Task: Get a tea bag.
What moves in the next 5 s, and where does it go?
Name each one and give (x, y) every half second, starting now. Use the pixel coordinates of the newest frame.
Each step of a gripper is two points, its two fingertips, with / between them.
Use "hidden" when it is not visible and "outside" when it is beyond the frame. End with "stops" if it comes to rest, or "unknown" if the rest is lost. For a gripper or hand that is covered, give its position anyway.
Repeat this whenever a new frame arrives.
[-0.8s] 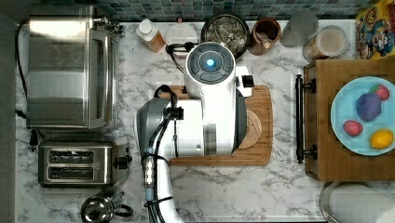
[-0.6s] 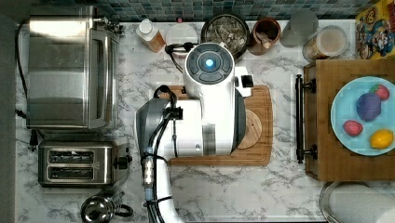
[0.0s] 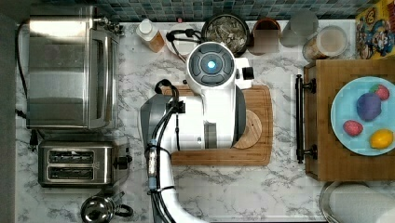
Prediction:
robot gripper: (201, 78)/(225, 76) (205, 73)/(229, 72) (204, 70)/(228, 68) (201, 64)/(224, 61) (198, 38)/(222, 35) (207, 34)/(229, 32) (211, 34)/(232, 32) (207, 34)/(225, 32) (210, 35)/(220, 34) (215, 35)/(219, 34) (218, 38)/(221, 38)

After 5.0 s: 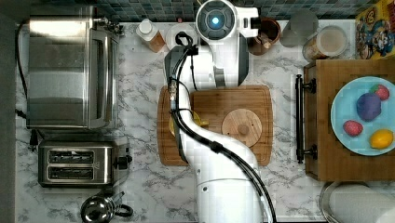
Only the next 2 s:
robot gripper: (218, 38)/(221, 38) (222, 45)/(225, 45) (222, 56)/(226, 56) (223, 68)/(226, 68) (223, 75)/(226, 75)

